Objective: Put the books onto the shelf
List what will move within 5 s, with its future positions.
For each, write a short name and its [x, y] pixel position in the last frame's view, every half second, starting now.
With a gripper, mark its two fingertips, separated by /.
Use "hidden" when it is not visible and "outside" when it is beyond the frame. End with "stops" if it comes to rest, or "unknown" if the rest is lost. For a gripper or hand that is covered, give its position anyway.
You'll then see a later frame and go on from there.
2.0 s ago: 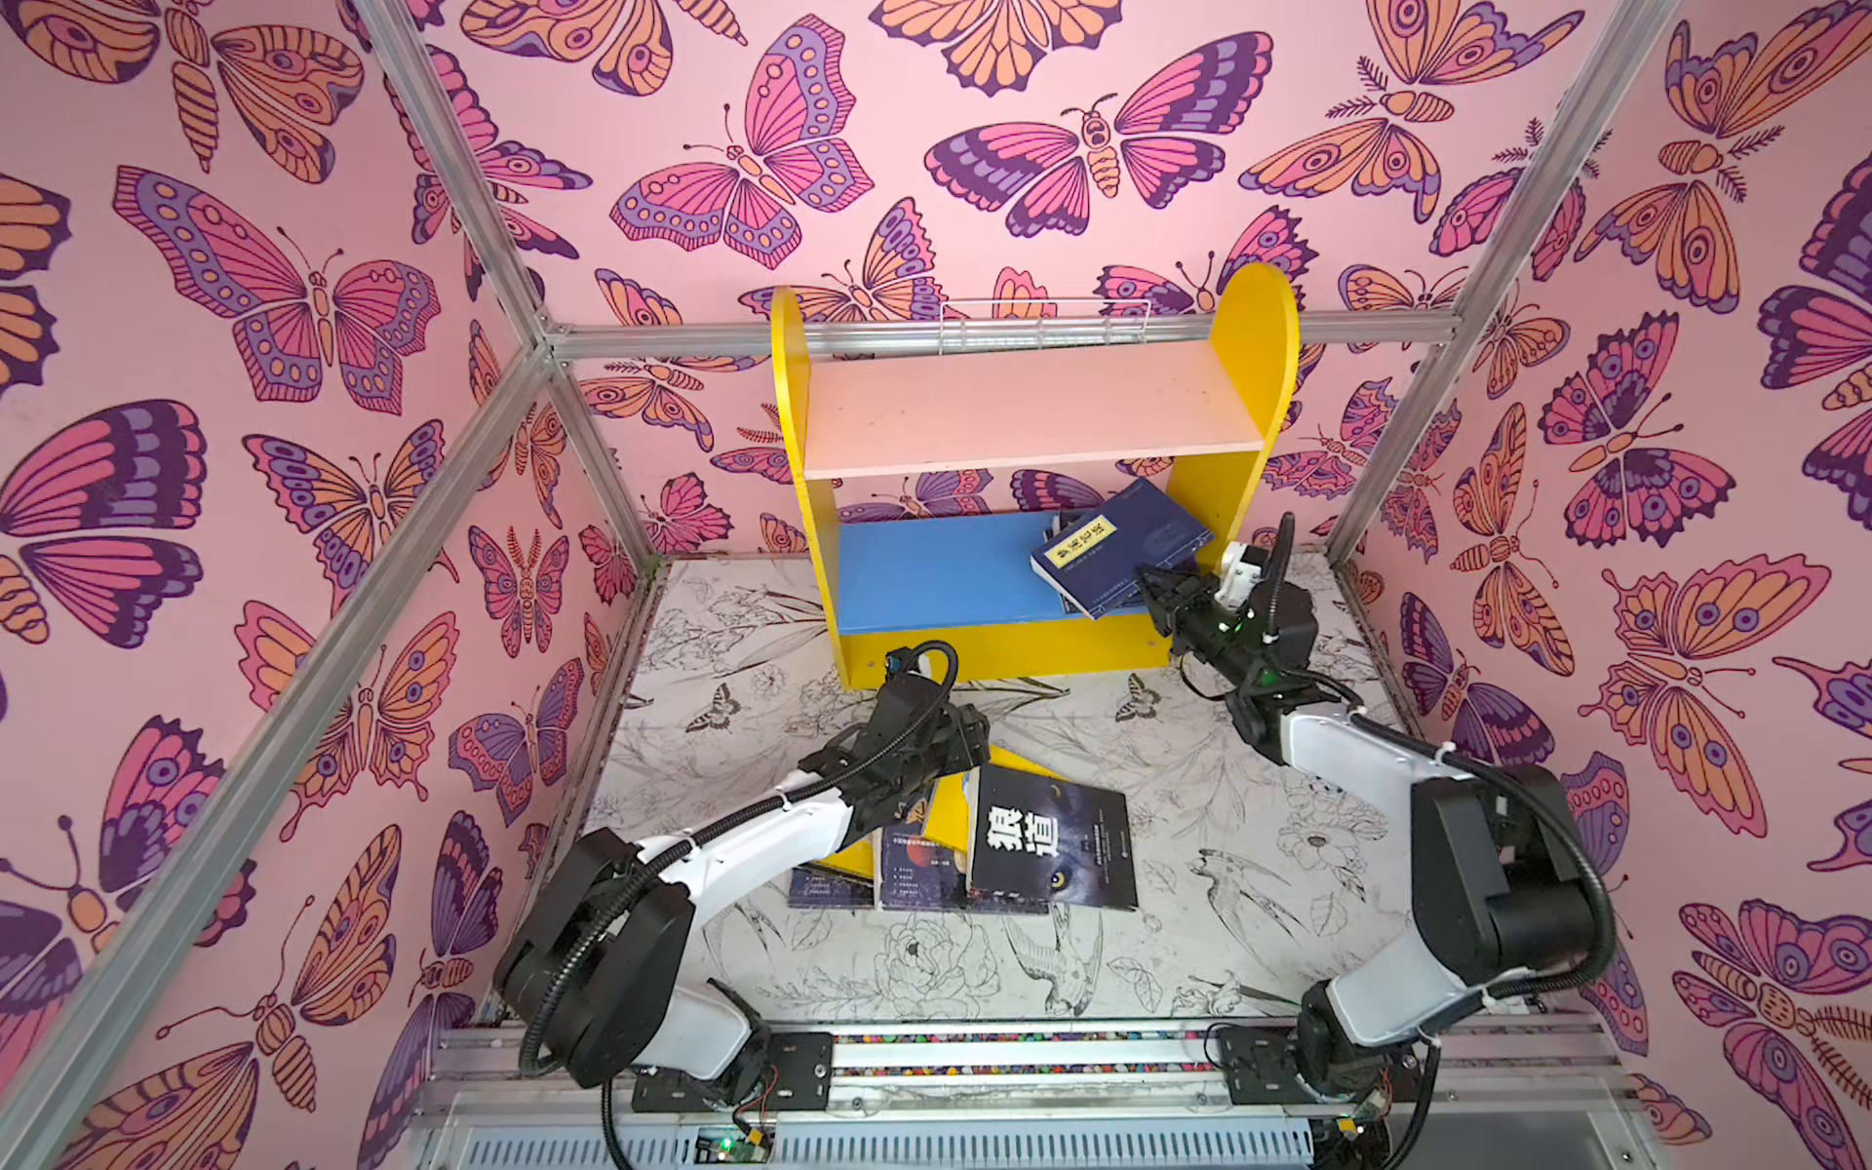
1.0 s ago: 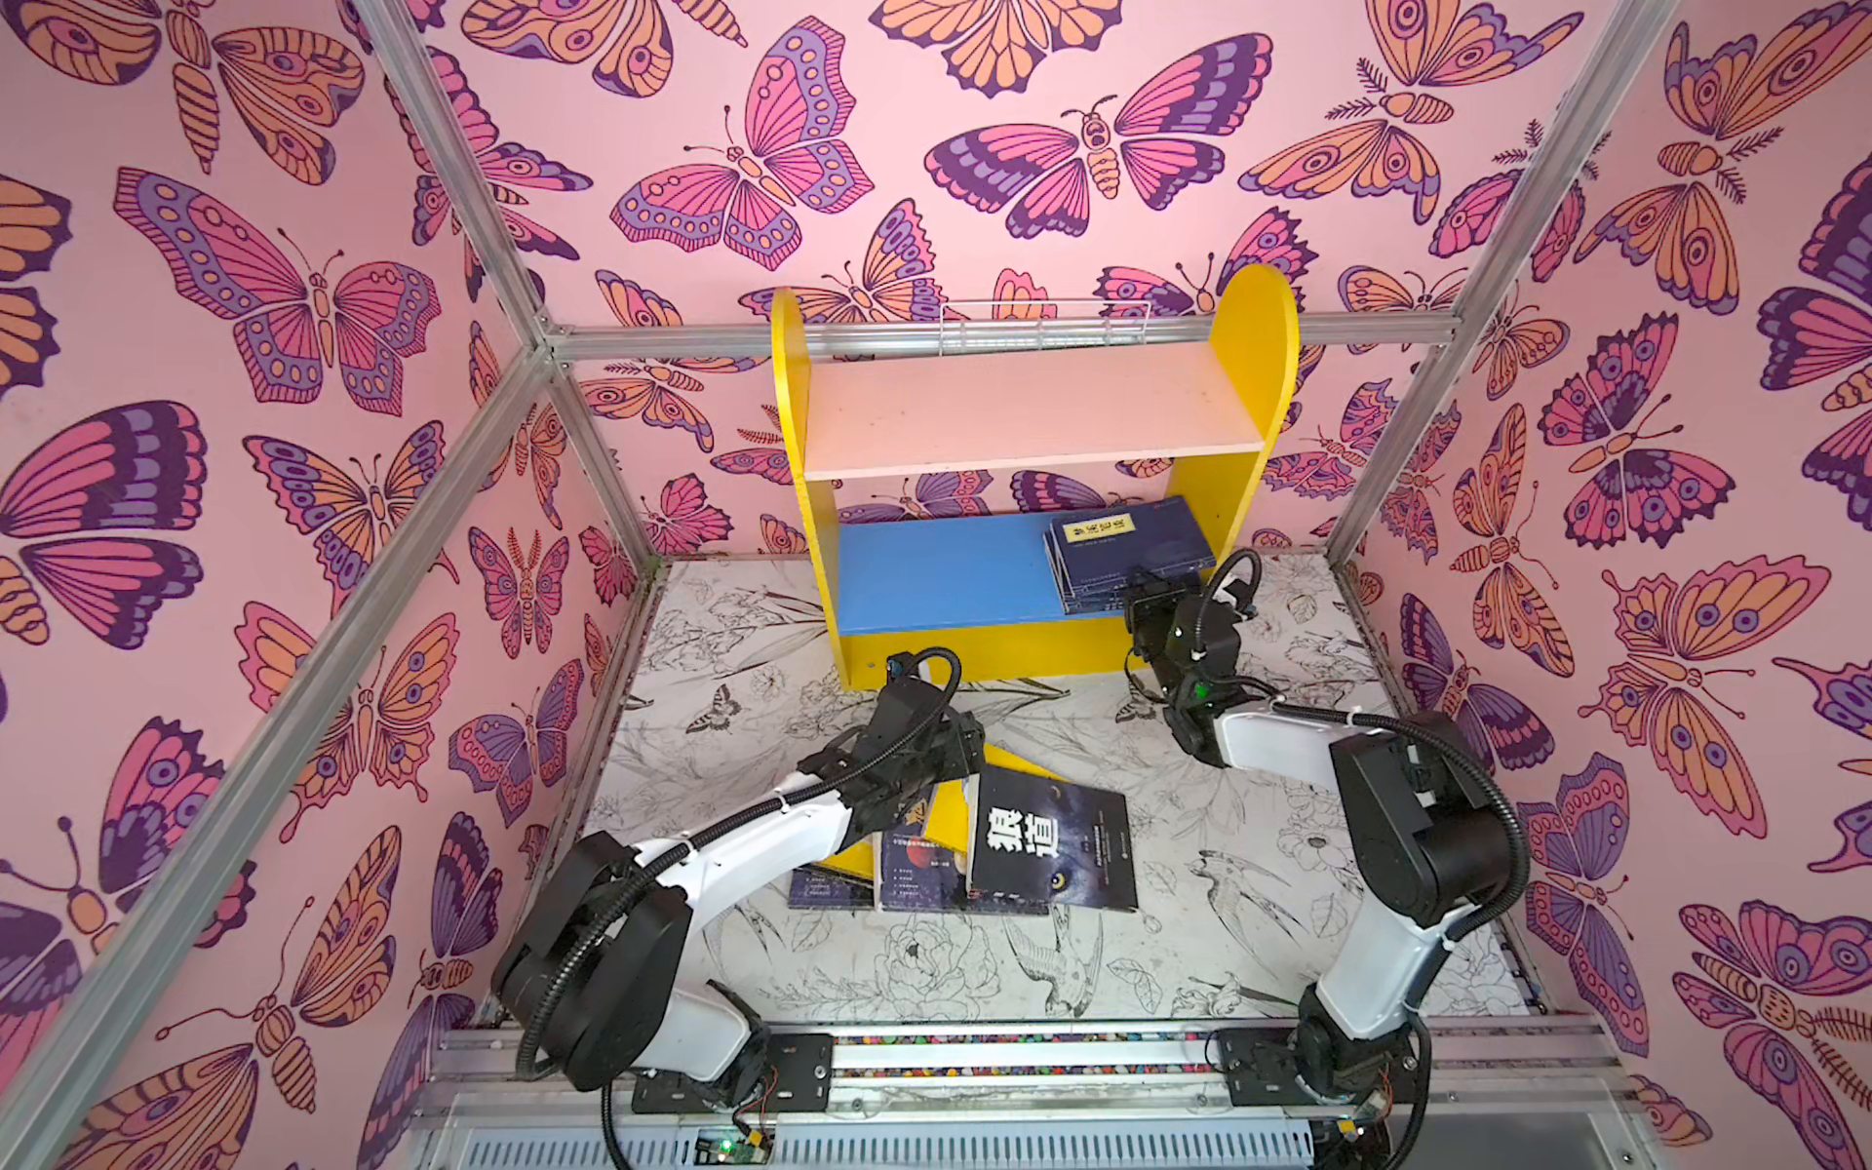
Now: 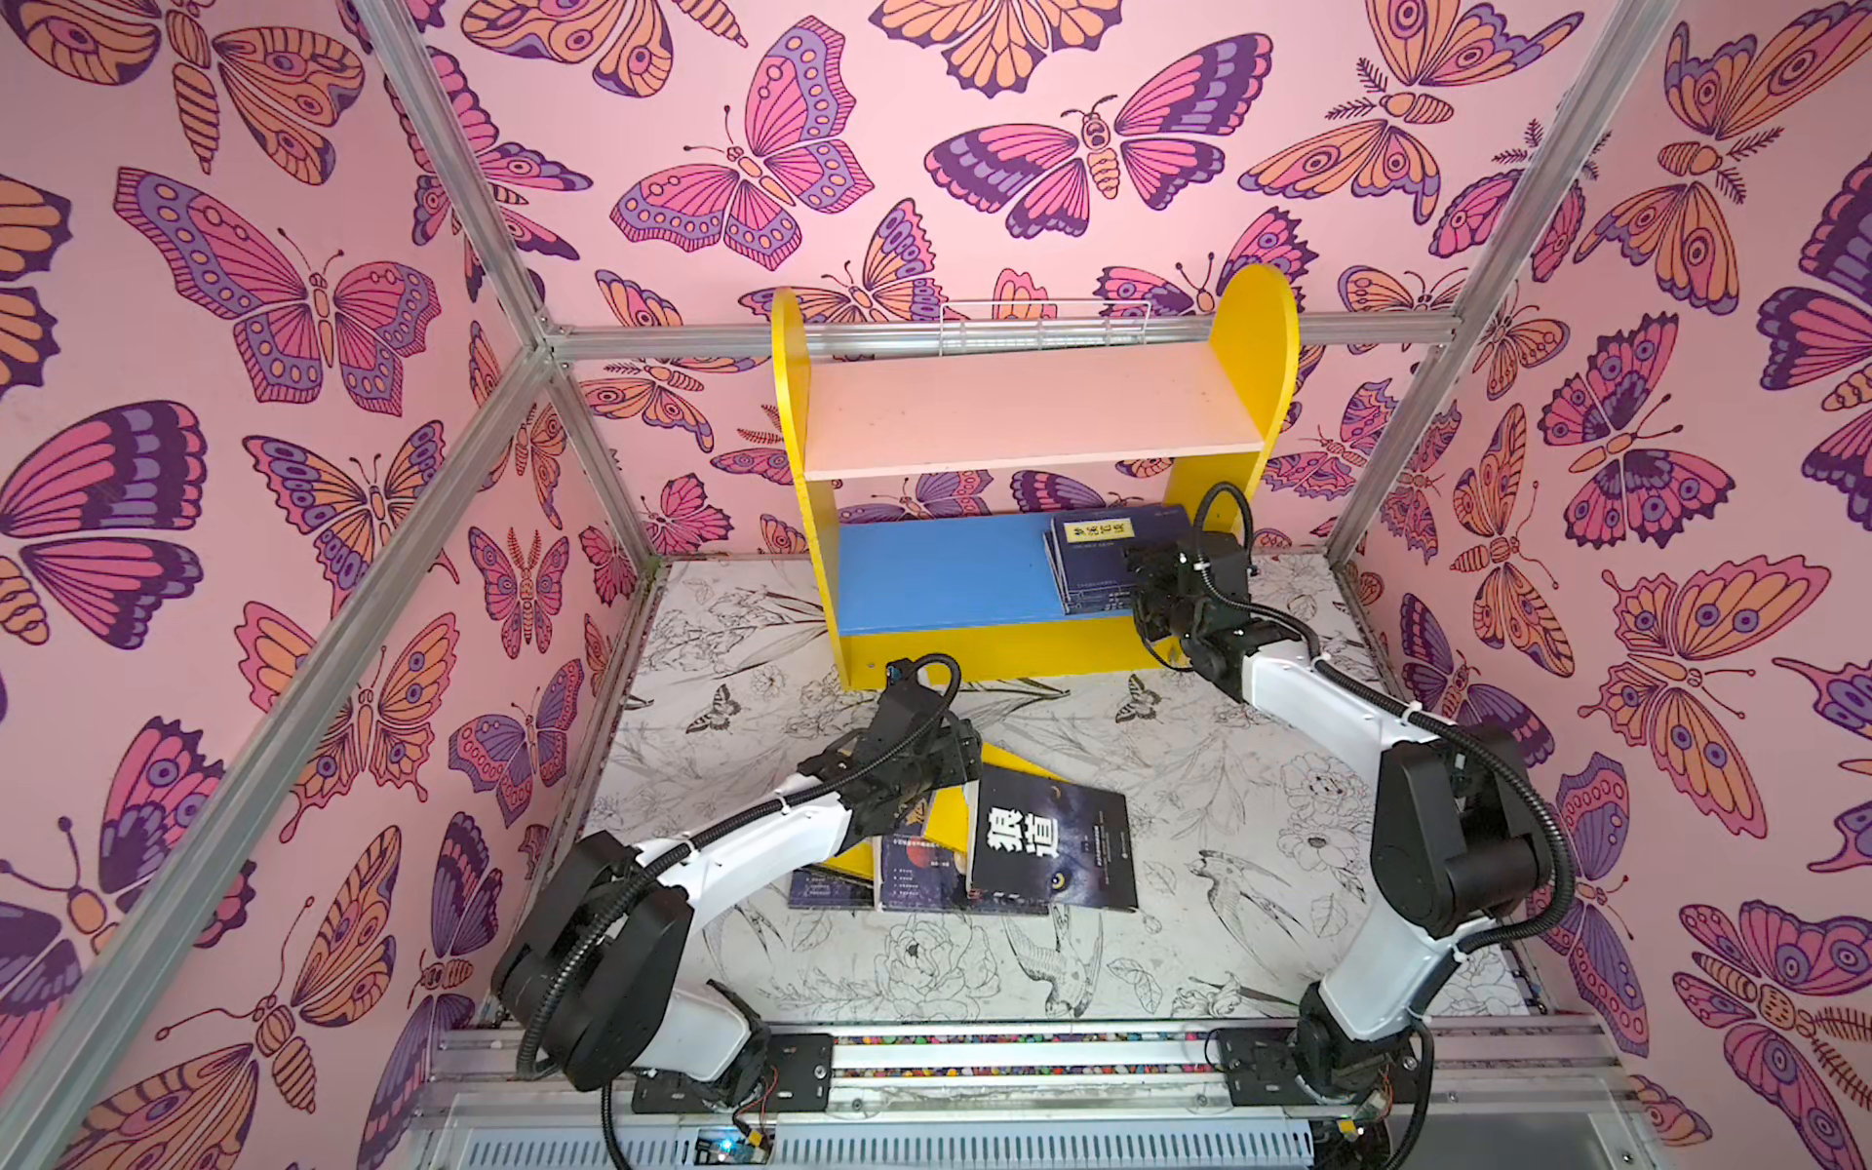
black book with white characters: [1053, 839] [1053, 839] [1053, 839] [1053, 839] [1050, 836] [1037, 817] [1024, 799] [980, 780] [968, 773] [959, 768] [947, 749]
left gripper: [977, 763]/[962, 781] [979, 763]/[965, 781] [980, 764]/[965, 782] [980, 768]/[966, 785] [981, 775]/[967, 792] [975, 788]/[960, 806] [968, 801]/[954, 819] [925, 806]/[910, 823] [910, 807]/[896, 825] [903, 807]/[889, 825] [887, 798]/[875, 817]
right gripper: [1138, 553]/[1132, 573] [1140, 565]/[1134, 585] [1149, 568]/[1144, 590] [1171, 586]/[1165, 611] [1153, 700]/[1151, 721] [1113, 735]/[1112, 757] [1073, 769]/[1073, 793] [1038, 732]/[1041, 756] [1031, 739]/[1031, 765] [1027, 750]/[1023, 774] [1025, 725]/[1023, 746]

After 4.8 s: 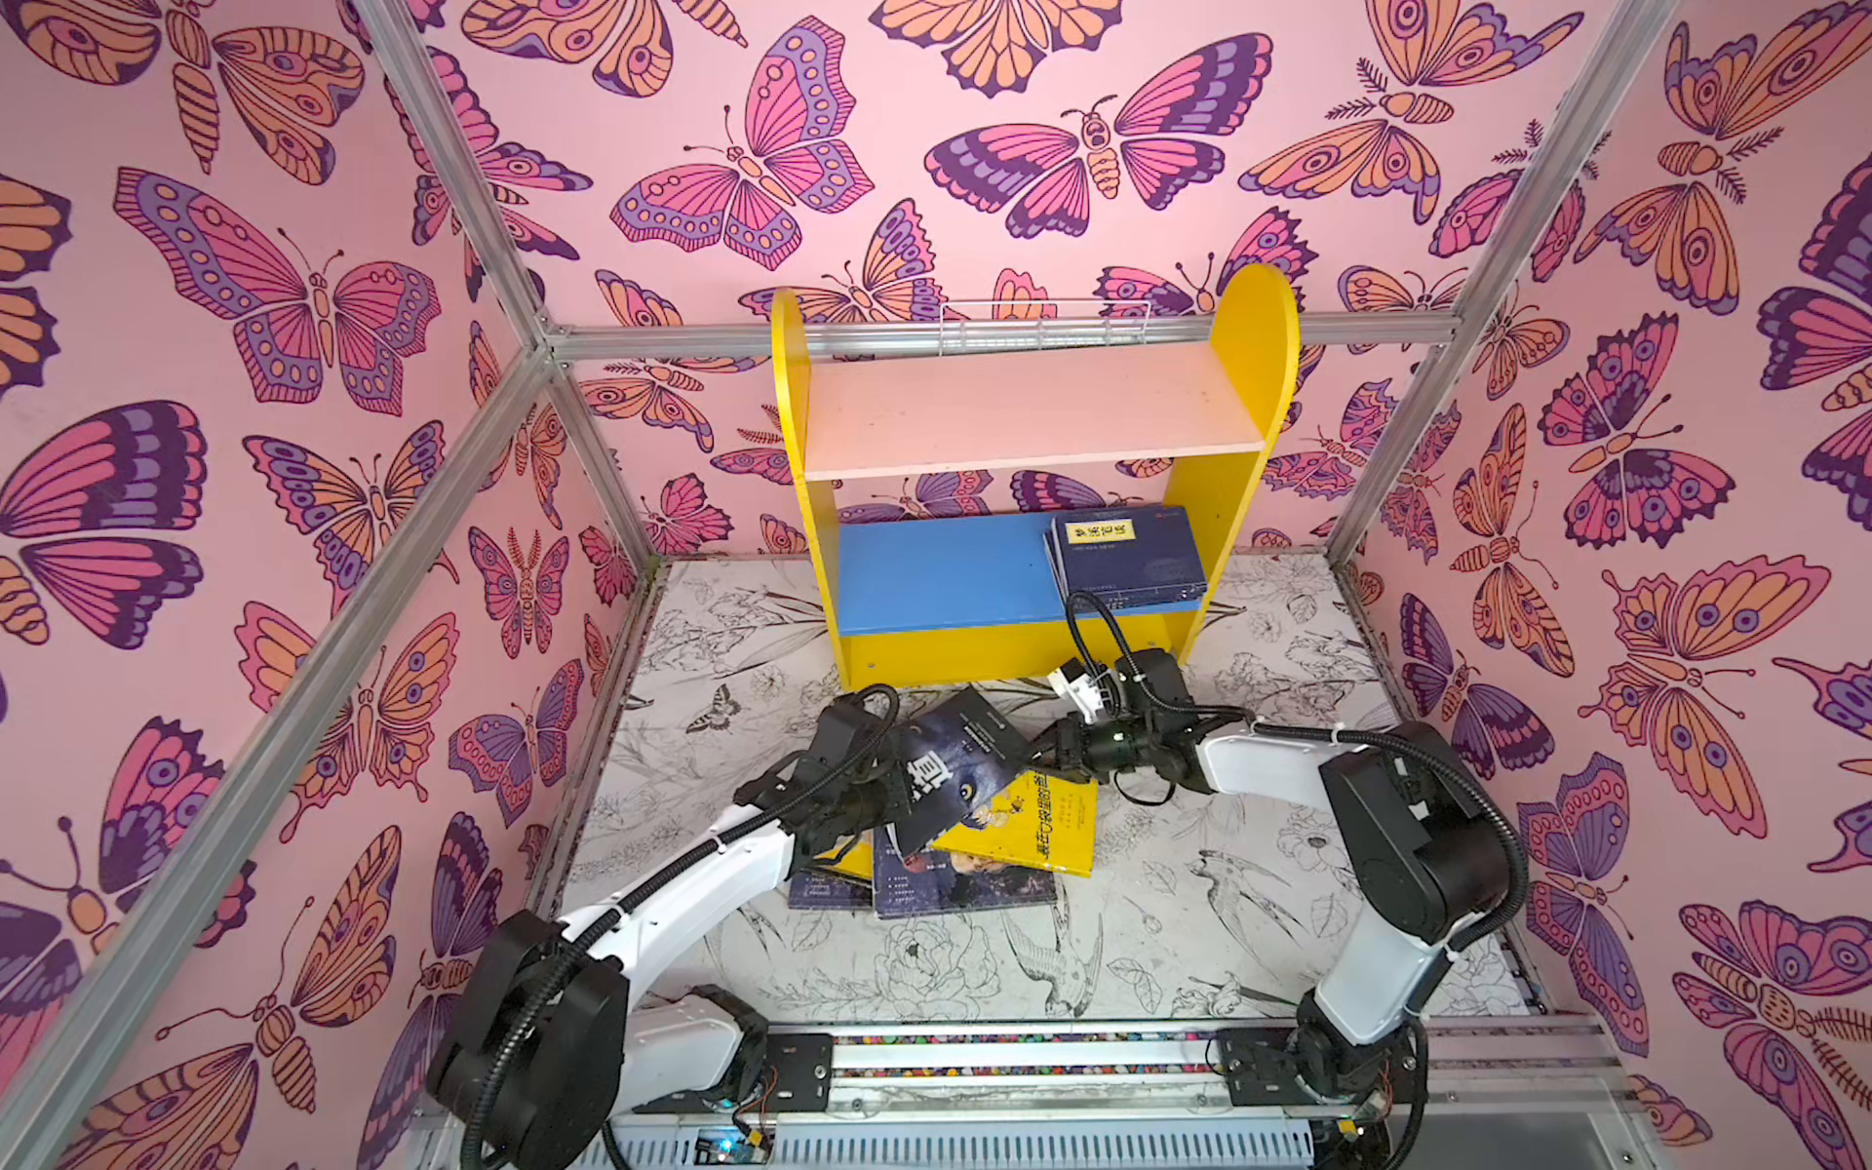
black book with white characters: [954, 766] [936, 722] [948, 588] [934, 545] [916, 559] stops
left gripper: [898, 807]/[883, 825] [872, 784]/[863, 804] [839, 793]/[828, 813] [837, 806]/[825, 827] [837, 814]/[825, 834] [839, 815]/[827, 836] [843, 814]/[831, 835] [865, 796]/[853, 818] [939, 782]/[925, 804] [985, 797]/[970, 815] [955, 800]/[941, 820]
right gripper: [1024, 743]/[1021, 763] [1027, 699]/[1027, 720] [1041, 614]/[1035, 626] [1003, 570]/[1000, 584] [977, 579]/[974, 594] [975, 579]/[972, 594] [971, 577]/[969, 596] [1005, 625]/[1003, 646] [1075, 730]/[1069, 754] [1086, 790]/[1078, 815] [1042, 774]/[1035, 797]

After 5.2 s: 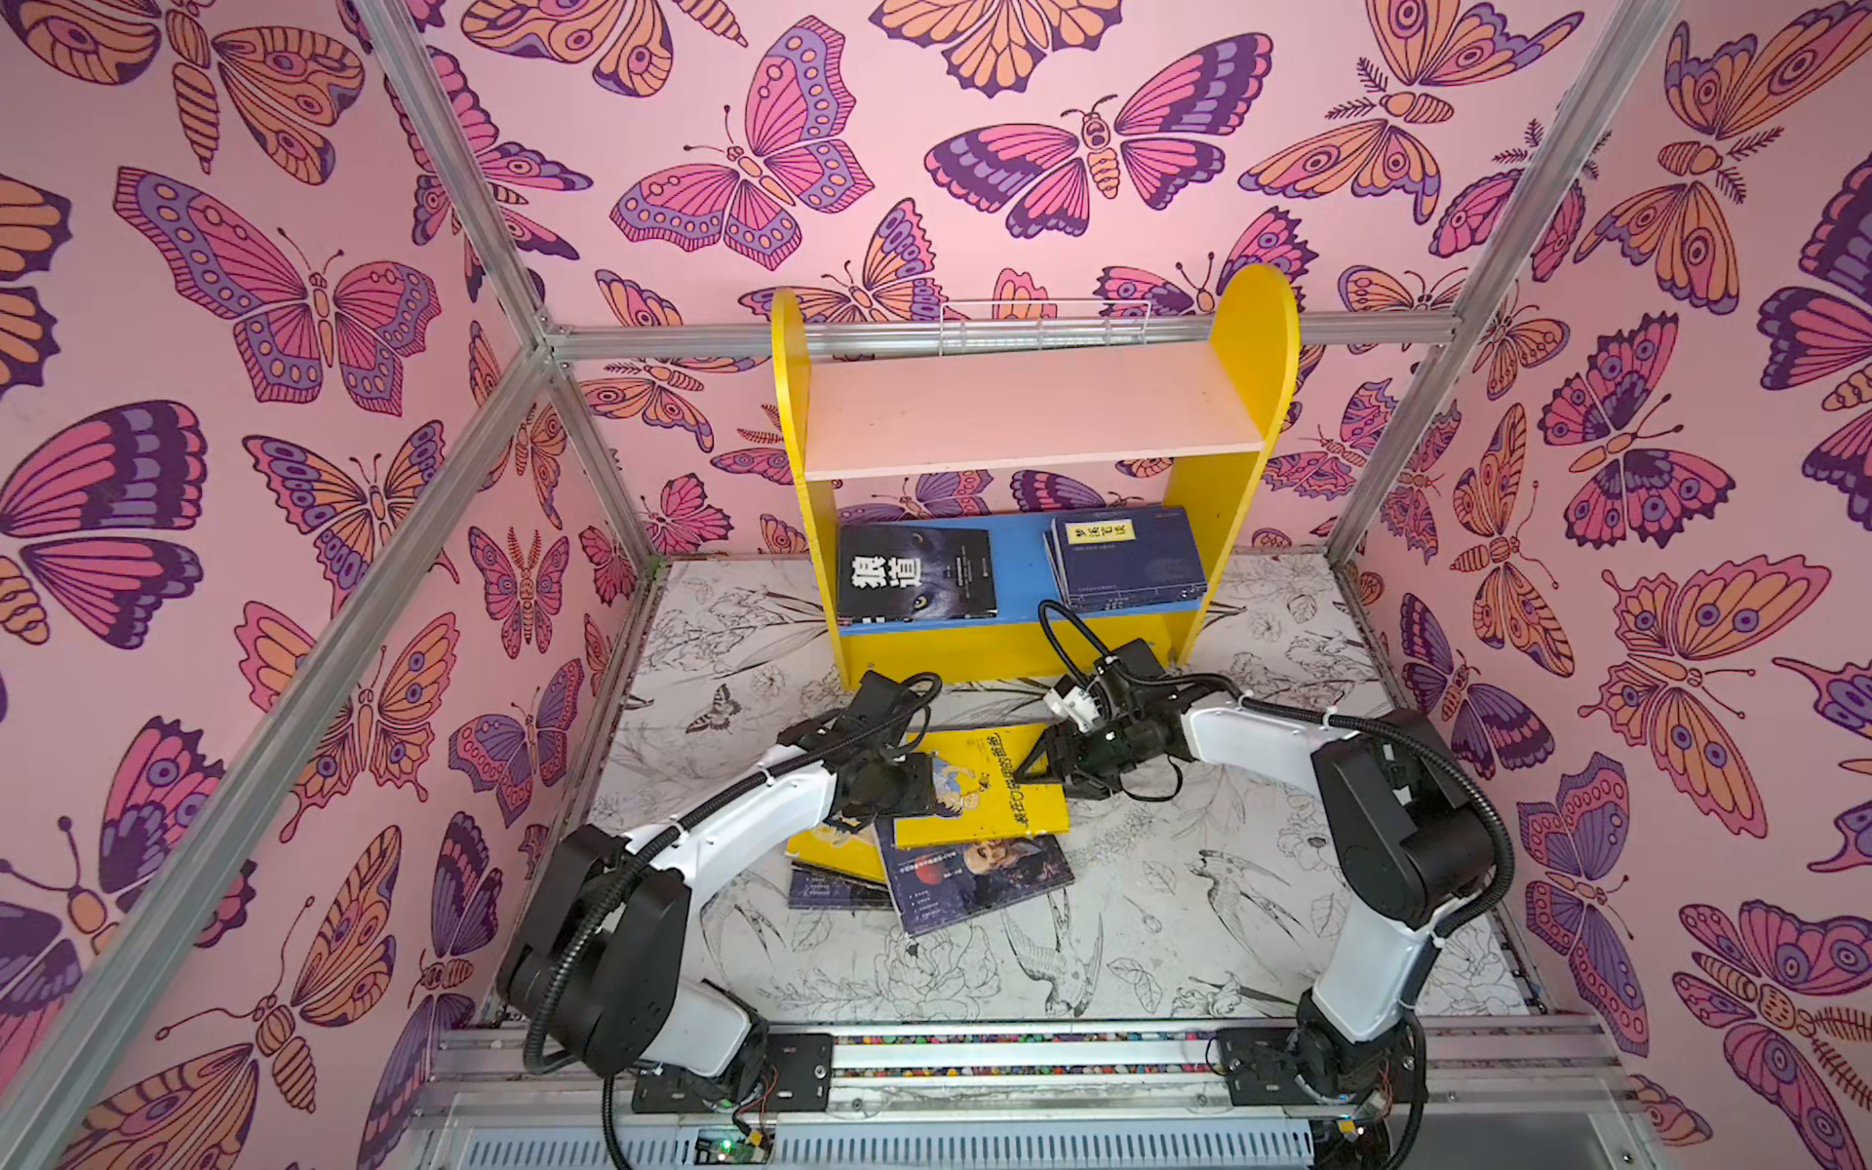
yellow cartoon book: [977, 784] [969, 779] [961, 775] [956, 770] [953, 762] [948, 743] [950, 685] [955, 585] [928, 553] [914, 557] [913, 559]
left gripper: [933, 796]/[918, 816] [921, 797]/[906, 817] [908, 798]/[894, 818] [902, 799]/[887, 819] [903, 797]/[888, 818] [886, 790]/[872, 811] [857, 788]/[845, 810] [842, 804]/[831, 825] stops
right gripper: [1021, 758]/[1015, 781] [1022, 759]/[1015, 782] [1023, 760]/[1015, 783] [1025, 757]/[1016, 780] [1022, 741]/[1014, 759] [1022, 720]/[1017, 733] [1029, 679]/[1026, 690] [1020, 598]/[1017, 610] [990, 568]/[989, 582] [973, 572]/[973, 587] [969, 573]/[969, 588]

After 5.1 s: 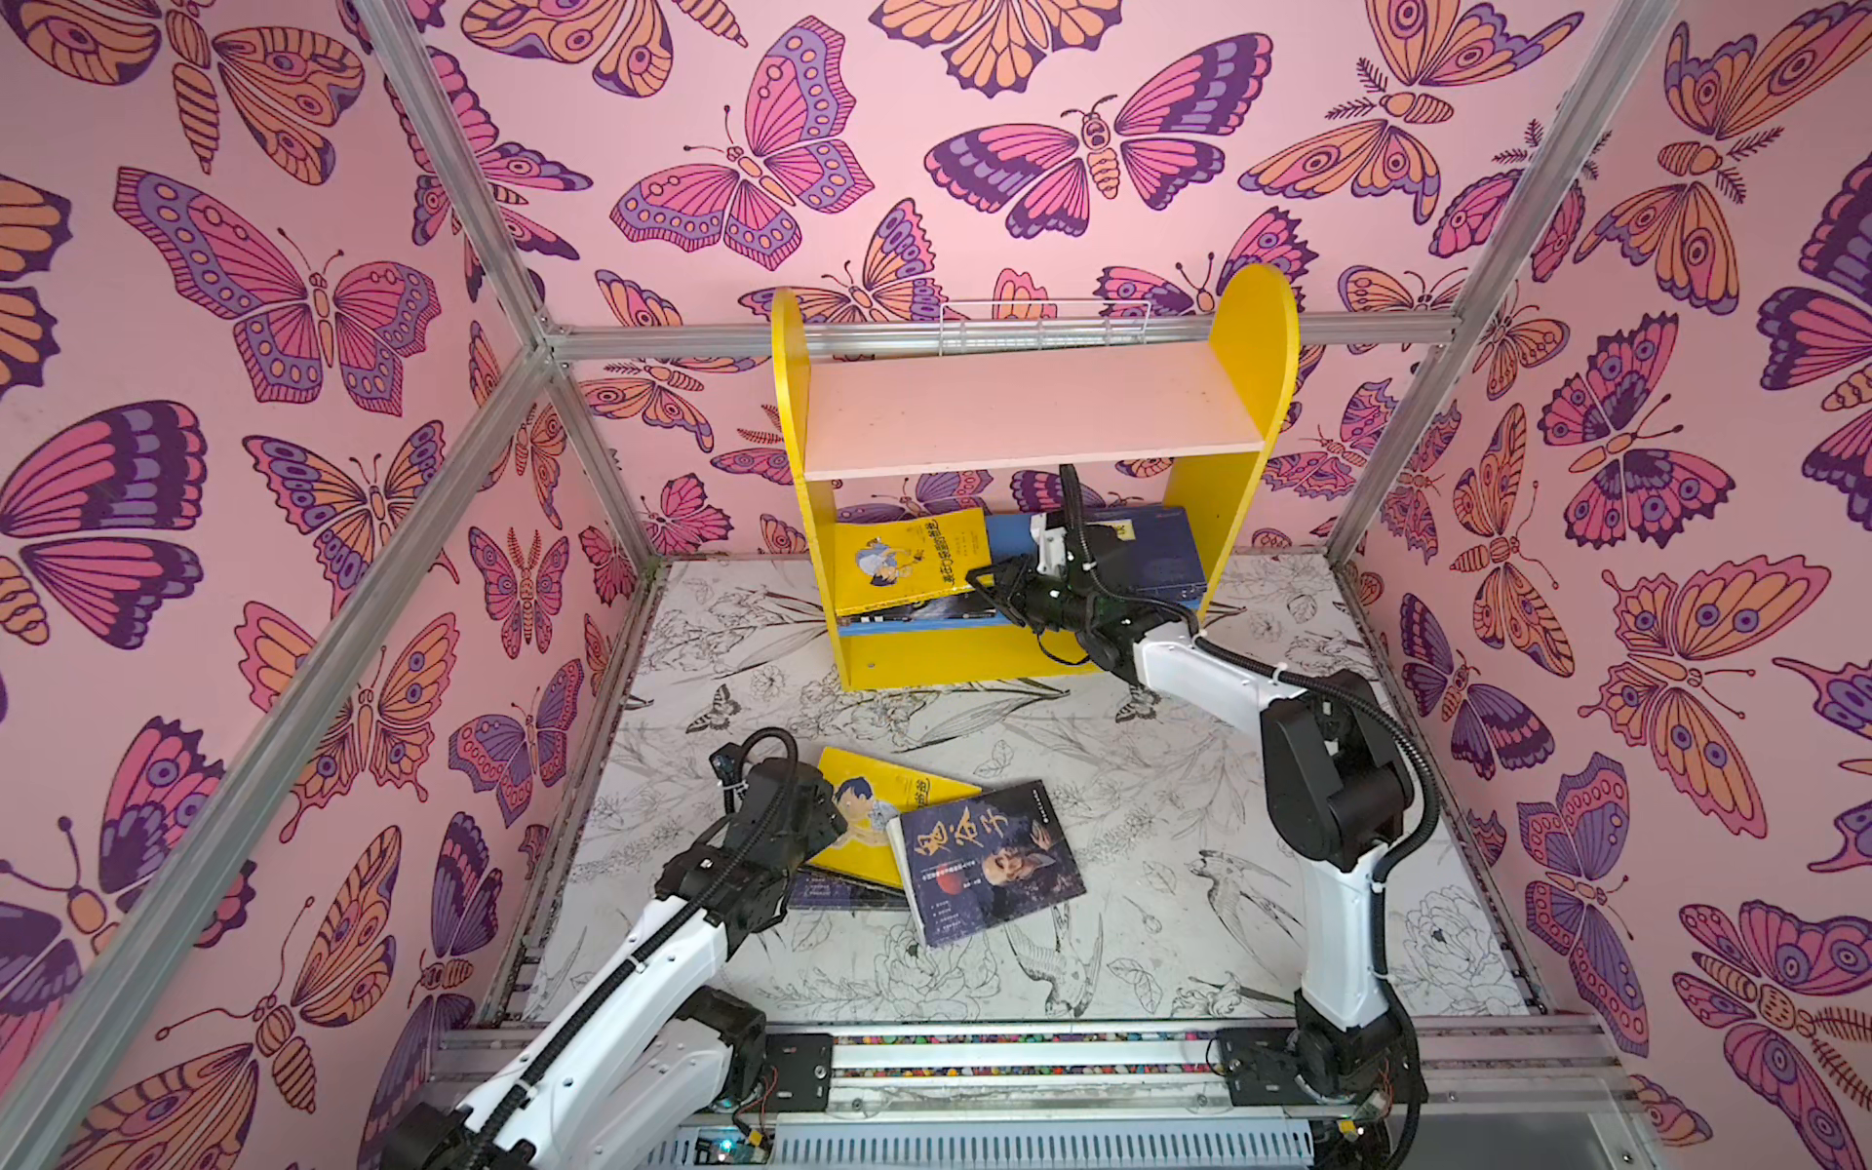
purple book with portrait: [986, 863] [986, 863] [986, 863] [986, 863] [986, 863] [983, 863] [979, 863] [969, 839] [954, 765] [958, 711] [970, 723]
left gripper: [842, 813]/[831, 834] [842, 814]/[831, 834] [844, 817]/[832, 837] [851, 820]/[839, 840] [877, 820]/[865, 844] [901, 838]/[889, 863] [919, 861]/[907, 885] [929, 858]/[916, 884] [928, 803]/[914, 830] [935, 761]/[920, 783] [941, 766]/[927, 786]
right gripper: [968, 573]/[968, 588] [962, 580]/[962, 596] [972, 584]/[972, 605] [973, 585]/[974, 608] [993, 625]/[1001, 652] [1013, 695]/[1022, 723] [1025, 763]/[1030, 790] [1035, 793]/[1039, 818] [1038, 746]/[1042, 767] [1050, 684]/[1050, 702] [1066, 663]/[1066, 681]

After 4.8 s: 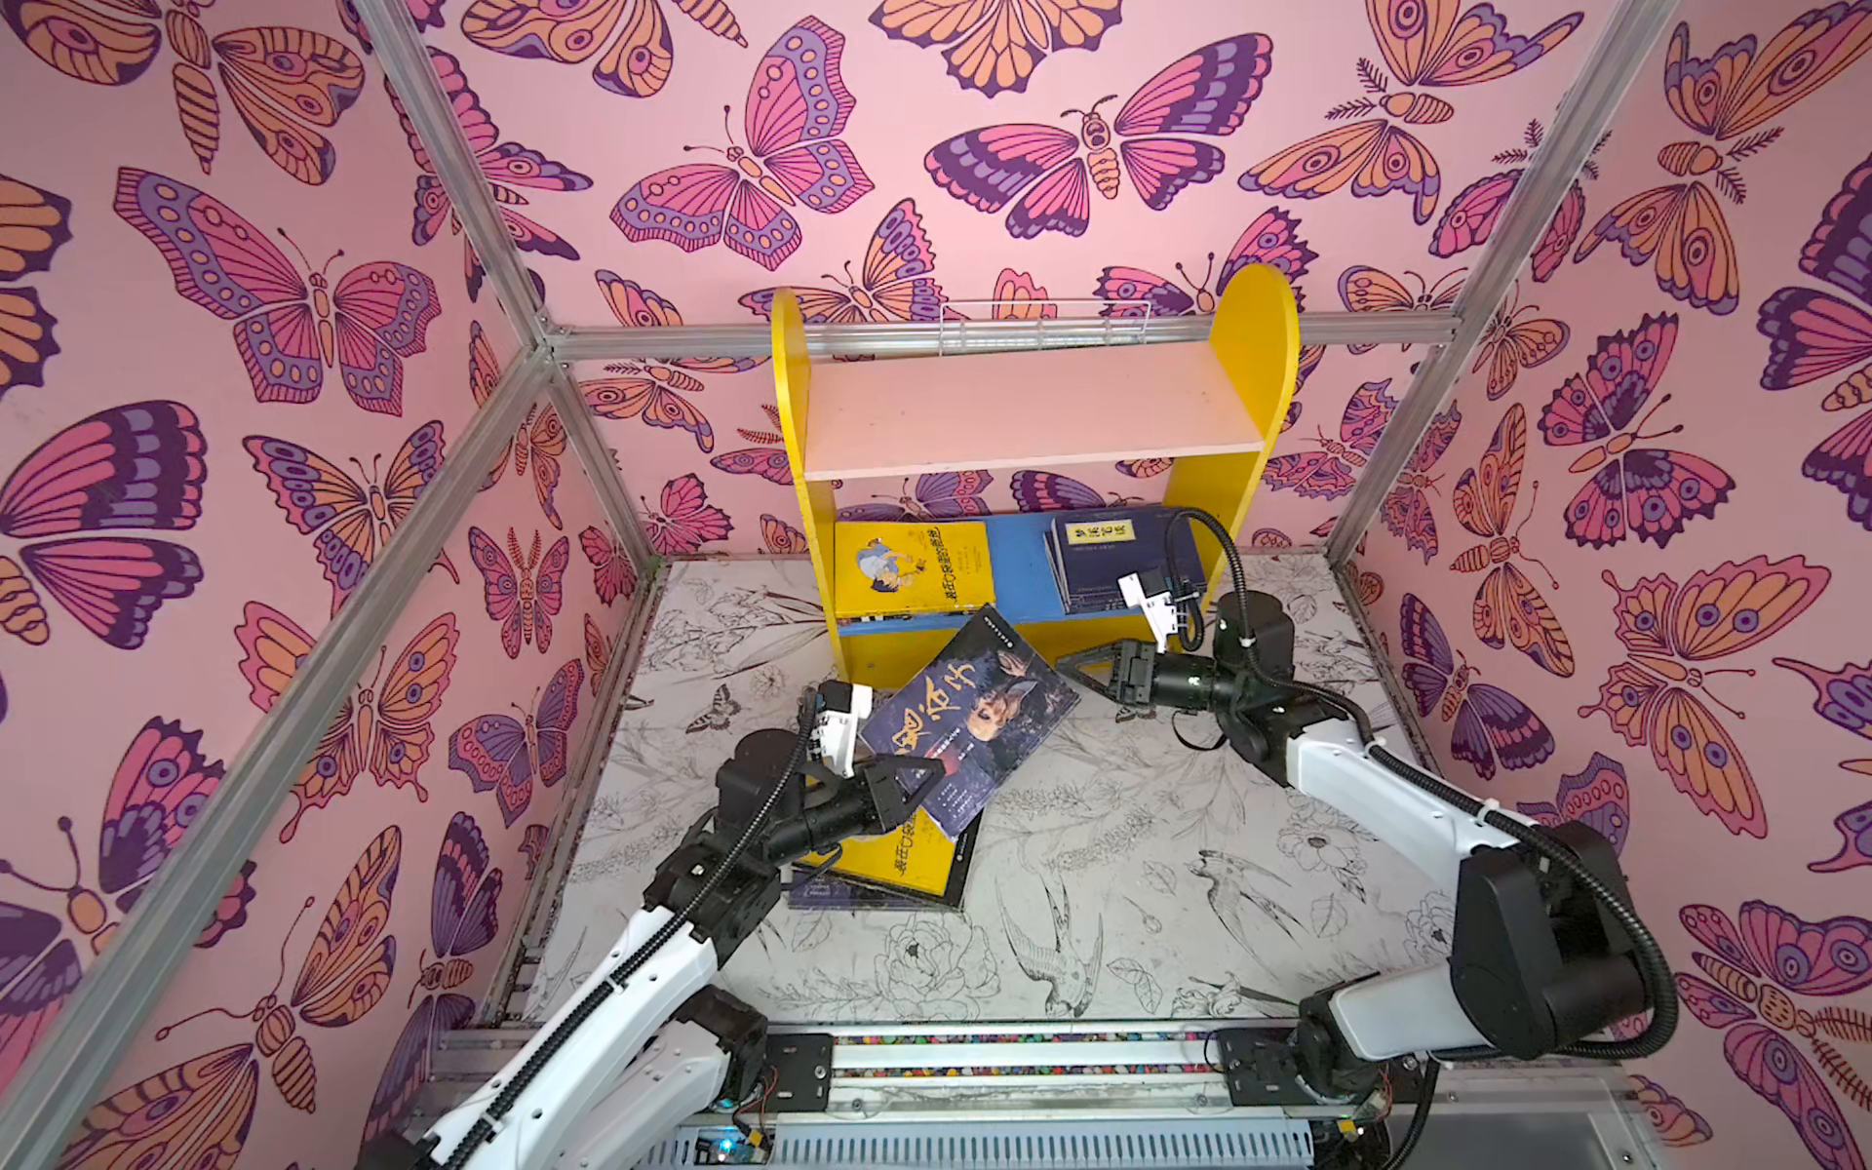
purple book with portrait: [968, 720] [972, 728] [976, 736] [980, 674] [969, 566] [920, 549] stops
left gripper: [942, 766]/[927, 787] [941, 765]/[927, 785] [939, 764]/[927, 784] [885, 767]/[875, 798] [828, 812]/[816, 835] [829, 817]/[817, 840] [831, 819]/[819, 842] [831, 819]/[819, 842] [831, 819]/[819, 842] [829, 816]/[817, 840] [821, 806]/[809, 830]
right gripper: [1068, 658]/[1068, 676] [1064, 671]/[1064, 689] [1060, 685]/[1060, 702] [1064, 650]/[1063, 664] [1058, 579]/[1055, 591] [994, 554]/[994, 569] [985, 558]/[985, 573] [977, 557]/[977, 572] [959, 559]/[959, 578] [959, 566]/[963, 592] [967, 594]/[975, 628]

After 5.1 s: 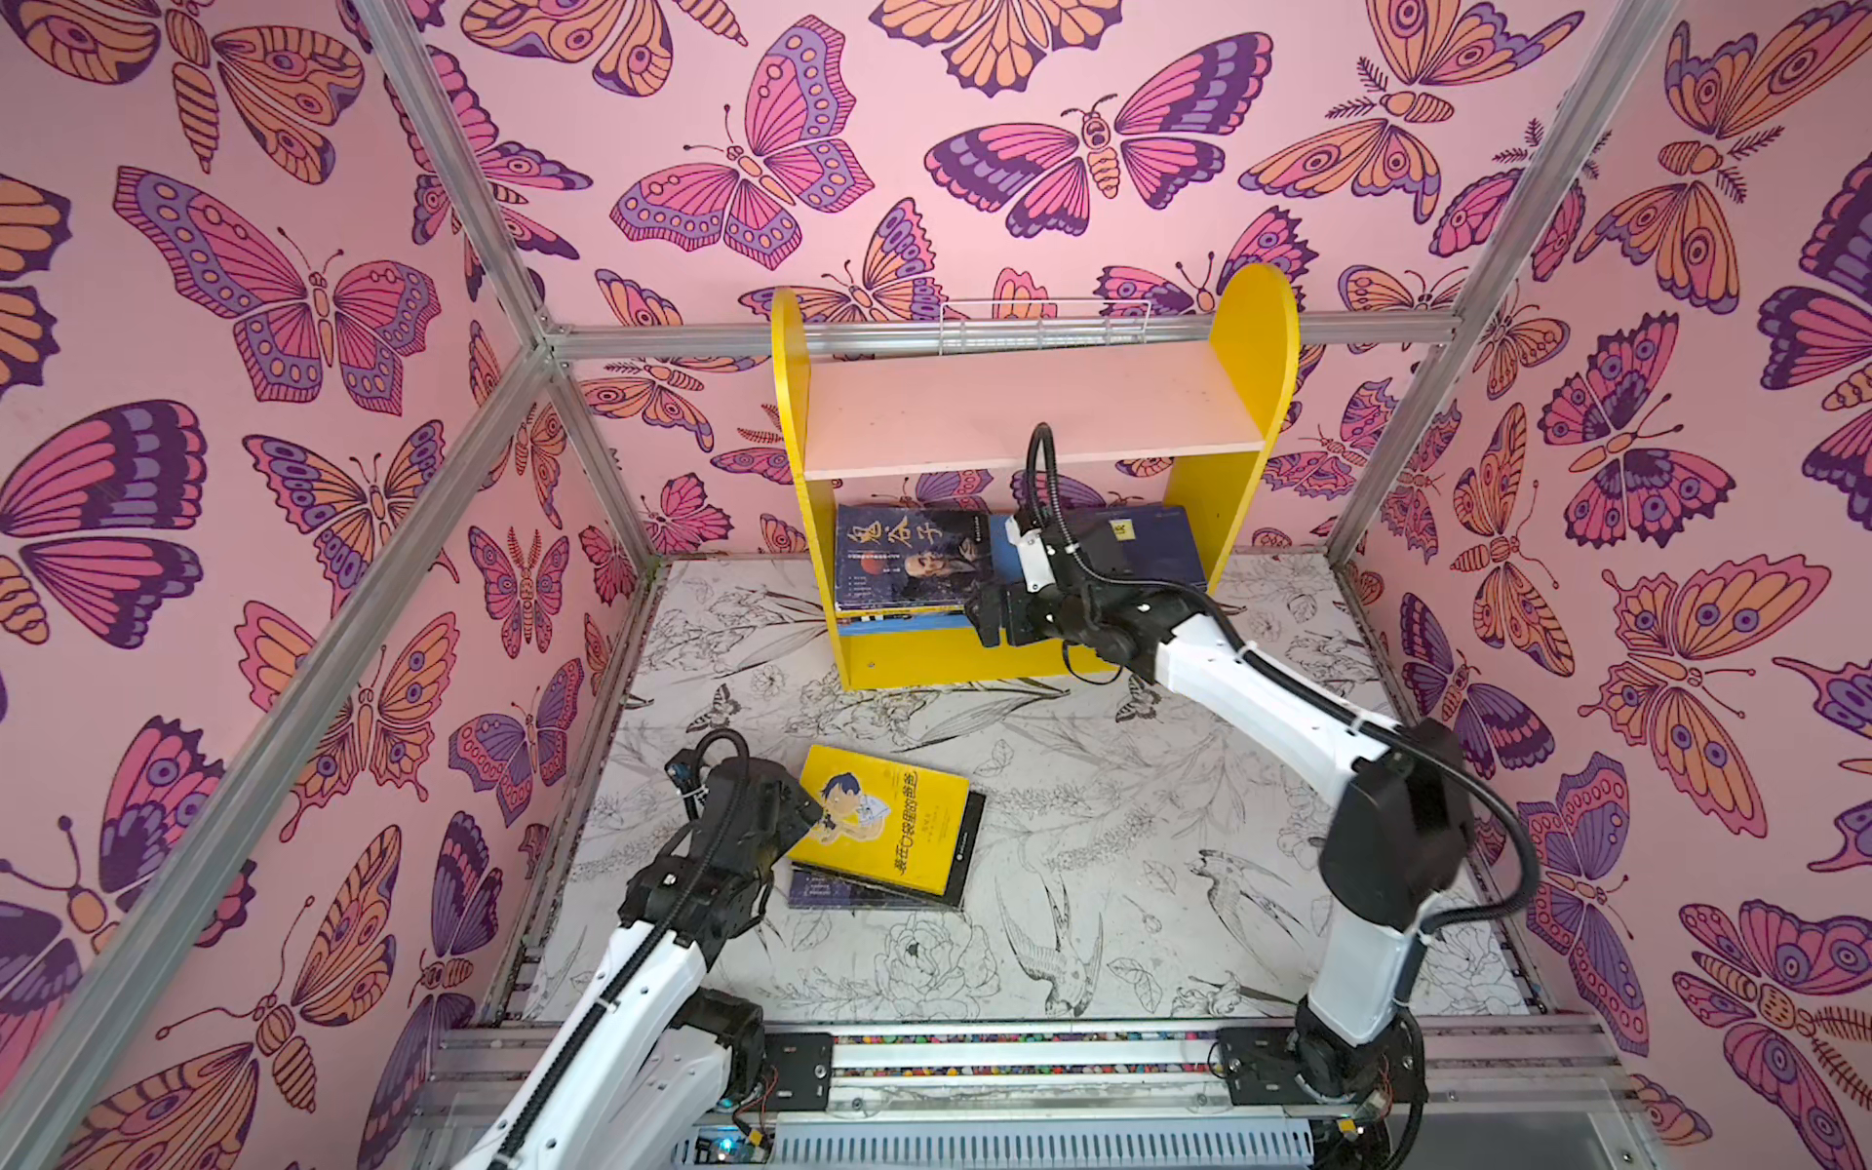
yellow book with cartoon boy: [883, 819] [884, 818] [888, 816] [921, 810] [953, 802] [944, 772] [936, 769] stops
left gripper: [819, 804]/[807, 828] [831, 803]/[818, 826] [843, 819]/[826, 840] [877, 832]/[859, 853] [903, 807]/[886, 831] stops
right gripper: [968, 600]/[977, 635] [952, 789]/[973, 813] [958, 807]/[957, 833] [991, 797]/[985, 820] [1023, 809]/[1017, 833] [1006, 751]/[1000, 775] [1000, 743]/[994, 766] [1009, 766]/[1000, 790] [1003, 755]/[994, 772] [1002, 741]/[997, 755] [1001, 728]/[998, 743]

